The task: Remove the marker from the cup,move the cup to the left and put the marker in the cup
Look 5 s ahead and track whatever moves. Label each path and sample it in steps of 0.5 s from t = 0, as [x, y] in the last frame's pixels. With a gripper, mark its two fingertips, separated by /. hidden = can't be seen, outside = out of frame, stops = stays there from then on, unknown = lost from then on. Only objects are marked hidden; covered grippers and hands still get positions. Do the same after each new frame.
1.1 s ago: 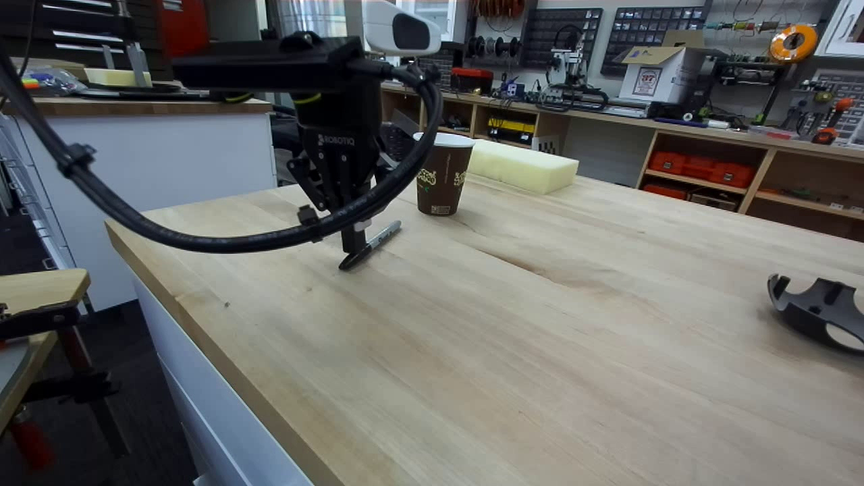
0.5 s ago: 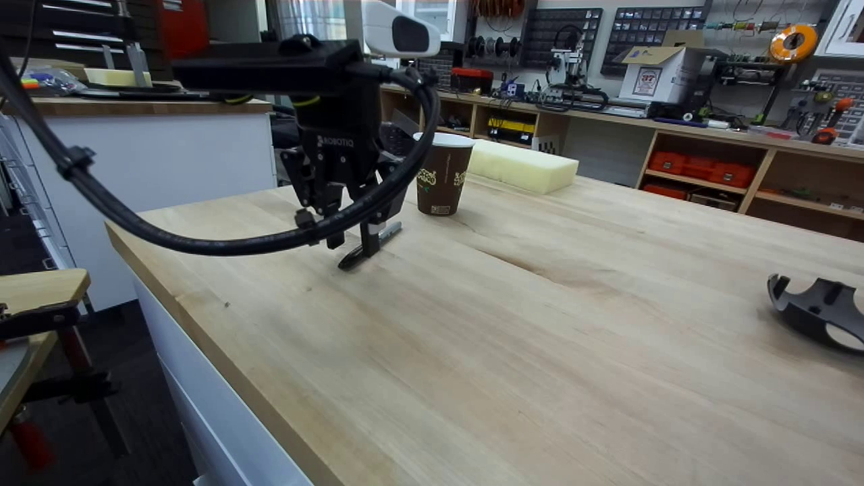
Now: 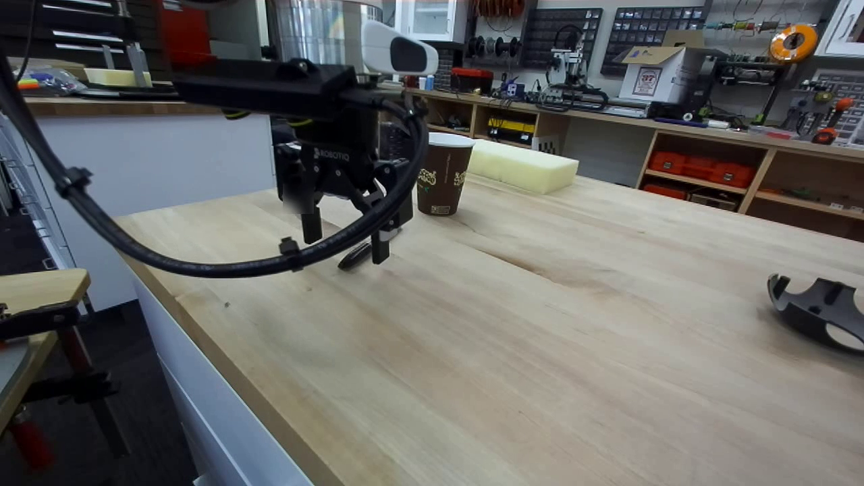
black and grey marker: [371, 246] [371, 246] [365, 243] [359, 235] [354, 211] [363, 187] [378, 168] [391, 141] [407, 120] [420, 115] [431, 121]
robot gripper: [313, 242]/[381, 262] [330, 251]/[367, 264] [344, 257]/[354, 260] [339, 250]/[349, 253] [335, 223]/[345, 226] [345, 196]/[356, 199] [361, 175]/[373, 179] [374, 151]/[388, 155] [389, 128]/[401, 130] [401, 119]/[413, 121] [410, 125]/[423, 127]

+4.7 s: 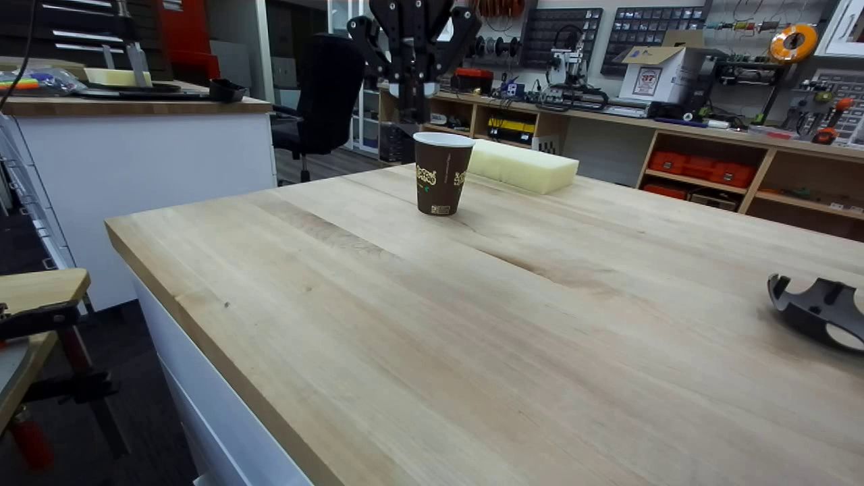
black and grey marker: [428, 117] [433, 124] [433, 119] [428, 121] [422, 123] [421, 124] [428, 125] [436, 125] [441, 124] [443, 121] [442, 139]
robot gripper: [408, 122]/[420, 124] [412, 128]/[425, 129] [412, 120]/[427, 122] [409, 119]/[424, 120] [407, 118]/[421, 119] [408, 118]/[422, 119] [417, 119]/[431, 120] [425, 120]/[441, 121] [431, 118]/[448, 119] [433, 113]/[451, 115] [433, 109]/[465, 111]

